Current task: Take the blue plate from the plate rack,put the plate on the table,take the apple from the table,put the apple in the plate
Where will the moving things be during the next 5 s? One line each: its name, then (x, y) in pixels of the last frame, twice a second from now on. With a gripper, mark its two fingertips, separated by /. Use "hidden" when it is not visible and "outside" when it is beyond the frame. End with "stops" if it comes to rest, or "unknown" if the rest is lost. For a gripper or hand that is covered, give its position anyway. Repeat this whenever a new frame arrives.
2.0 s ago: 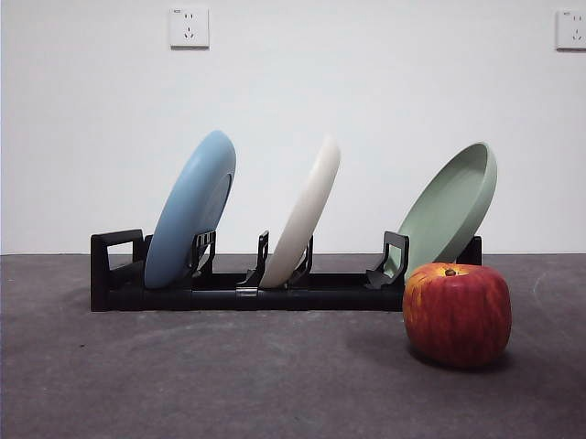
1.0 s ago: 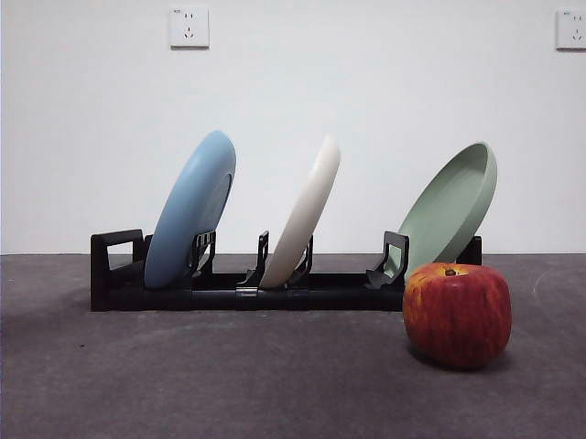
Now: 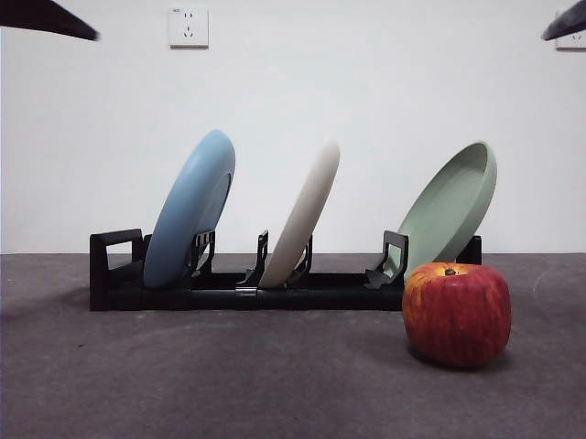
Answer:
blue plate: (190, 209) (190, 209) (190, 209) (218, 125) (142, 4) (169, 124) (201, 305) (233, 355) stops
red apple: (457, 315) (457, 315) (457, 315) (457, 315) (457, 315) (457, 315) (457, 315) (457, 315) (457, 315) (456, 315) (365, 186)
left gripper: (98, 37)/(98, 34) (171, 108)/(206, 85) (188, 169)/(231, 150) (216, 66)/(241, 58) outside (256, 139)/(264, 128) (278, 332)/(276, 314) (311, 434)/(298, 402) outside outside outside
right gripper: (542, 37)/(546, 39) (544, 38)/(547, 42) (544, 39)/(548, 42) (544, 39)/(548, 42) (544, 39)/(548, 42) (544, 39)/(548, 42) (547, 43)/(551, 46) (519, 89)/(542, 94) (433, 190)/(505, 199) (413, 309)/(499, 288) (321, 196)/(405, 191)

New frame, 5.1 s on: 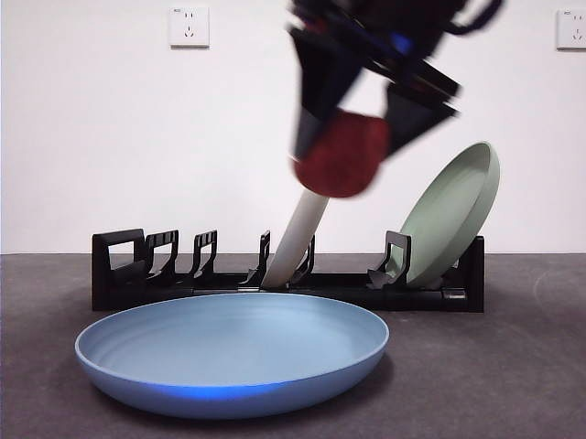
red apple: (341, 152) (253, 267) (246, 313) stops
left gripper: outside outside outside outside outside (63, 44)/(72, 33) (56, 59)/(66, 48) outside outside outside outside
right gripper: (297, 159)/(380, 160) (202, 284)/(297, 265) (191, 276)/(290, 263) (182, 179)/(283, 190) outside (515, 80)/(524, 91) (515, 81)/(525, 91) (515, 82)/(525, 92) (516, 82)/(525, 92) (518, 83)/(527, 93) (525, 85)/(534, 95)

